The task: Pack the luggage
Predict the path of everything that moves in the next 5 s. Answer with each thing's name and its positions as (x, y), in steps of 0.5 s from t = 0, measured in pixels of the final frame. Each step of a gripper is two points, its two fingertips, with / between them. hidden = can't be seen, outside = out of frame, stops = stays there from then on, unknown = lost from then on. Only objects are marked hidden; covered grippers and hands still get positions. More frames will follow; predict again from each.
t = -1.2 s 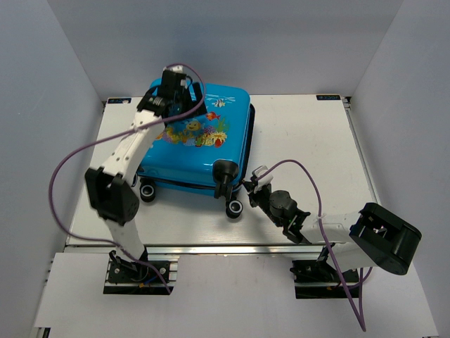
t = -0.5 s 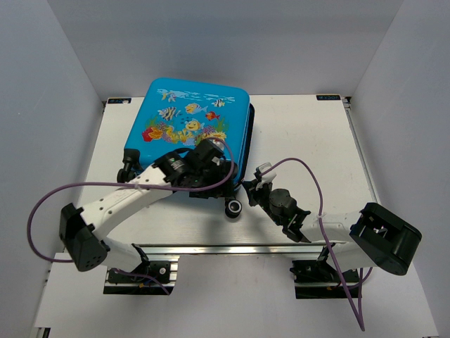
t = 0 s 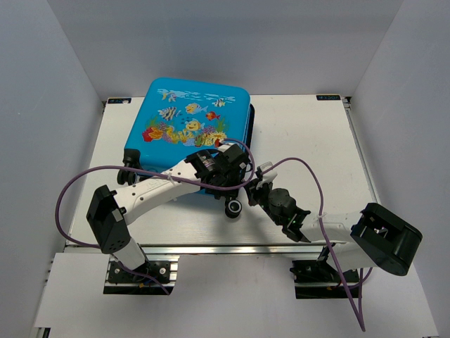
blue suitcase with fish print: (191, 137) (189, 136) (189, 137) (189, 138) (198, 138) (214, 129) (221, 123) (221, 123) (221, 123) (221, 123) (226, 121)
robot's left gripper: (218, 192)/(233, 194) (217, 192)/(231, 193) (212, 200)/(226, 201) (207, 206)/(222, 203) (195, 210)/(212, 206) (150, 180)/(154, 176) (139, 173)/(146, 166) (147, 185)/(159, 163) (165, 164)/(172, 140) (169, 166)/(173, 142) (172, 153)/(173, 139)
robot's right gripper: (244, 181)/(244, 181) (250, 160)/(250, 160) (262, 115)/(262, 115) (250, 106)/(250, 106) (277, 137)/(277, 137) (284, 150)/(284, 150) stops

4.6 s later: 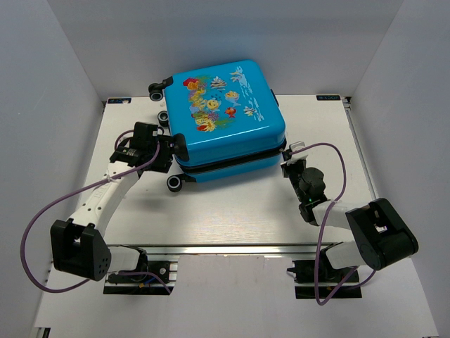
blue suitcase with fish print: (221, 123) (226, 121) (225, 119) (222, 117) (209, 123) (197, 128) (194, 127) (194, 126) (197, 133) (202, 141) (203, 144)
robot's left gripper: (171, 162)/(173, 142) (170, 153)/(171, 139) (166, 150)/(169, 135) (160, 148)/(163, 134) (140, 139)/(143, 125) (120, 114)/(127, 102) (123, 107)/(130, 97) (121, 107)/(128, 97) (131, 96)/(140, 88) (141, 93)/(153, 85) (130, 100)/(153, 88)
robot's right gripper: (284, 151)/(284, 151) (288, 147)/(288, 147) (291, 134)/(291, 134) (282, 101)/(282, 101) (275, 97)/(275, 97) (265, 138)/(265, 138) (270, 120)/(270, 120) (256, 113)/(256, 113) (259, 137)/(259, 137) (263, 154)/(277, 143) (298, 112)/(323, 114)

